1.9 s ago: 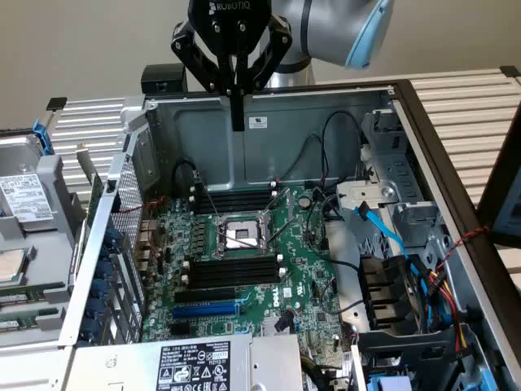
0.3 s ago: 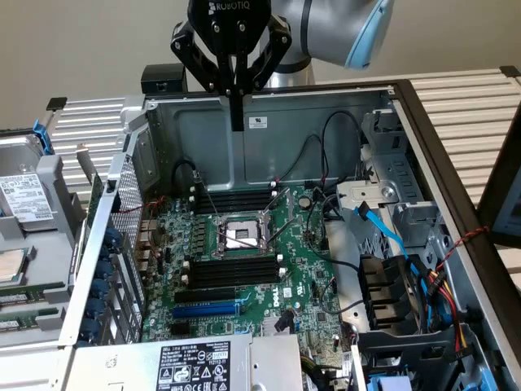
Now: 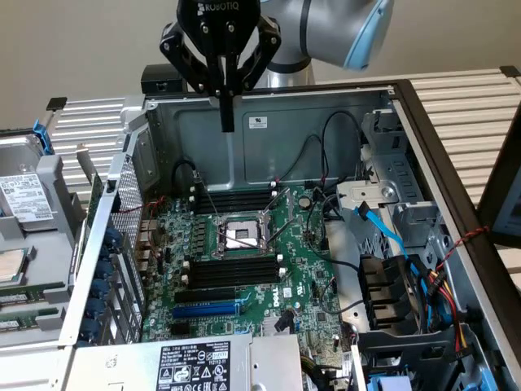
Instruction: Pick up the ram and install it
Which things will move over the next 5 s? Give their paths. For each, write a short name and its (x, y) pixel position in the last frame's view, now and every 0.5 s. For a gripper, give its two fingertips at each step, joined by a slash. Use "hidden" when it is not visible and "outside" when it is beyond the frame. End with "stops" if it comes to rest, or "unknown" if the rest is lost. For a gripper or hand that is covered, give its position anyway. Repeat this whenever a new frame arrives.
black two-finger gripper: (225, 132)/(231, 132) (206, 134)/(213, 134) (187, 136)/(194, 136) (168, 138)/(174, 138) (148, 140)/(154, 140) (128, 143)/(134, 143) (109, 144)/(115, 144) (89, 146)/(96, 146) (69, 148)/(76, 148) (50, 150)/(57, 150) (31, 153)/(37, 153)

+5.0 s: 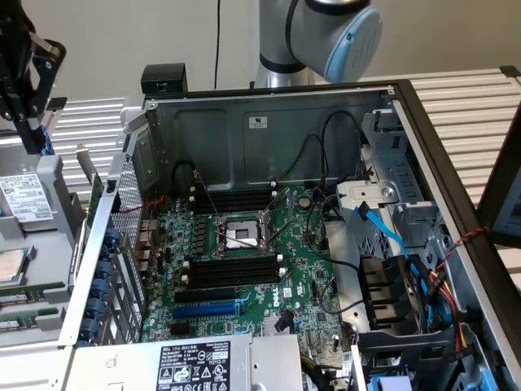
black two-finger gripper: (31, 153)/(37, 153) (15, 157)/(22, 157) outside outside outside outside outside outside outside outside outside

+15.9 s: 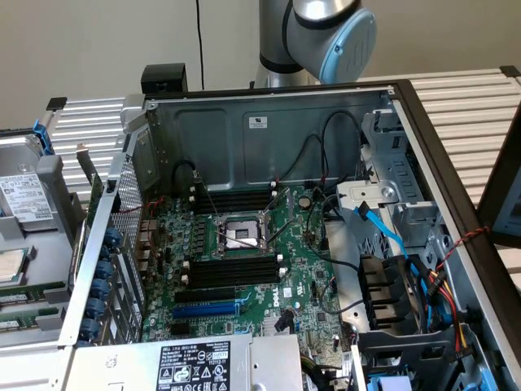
black two-finger gripper: outside outside outside outside outside outside outside (15, 282)/(9, 294) (18, 286)/(12, 298) (23, 292)/(16, 305) (26, 297)/(20, 310)

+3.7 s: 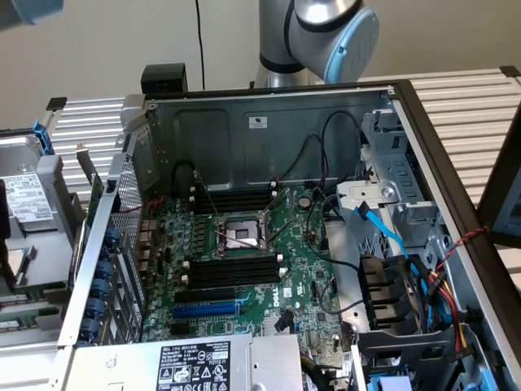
black two-finger gripper: (15, 282)/(9, 294) (20, 288)/(13, 301) (24, 294)/(18, 307) (27, 299)/(21, 312) (29, 302)/(23, 315) (31, 305)/(24, 318) (32, 308)/(26, 321) (32, 309)/(27, 322) stops

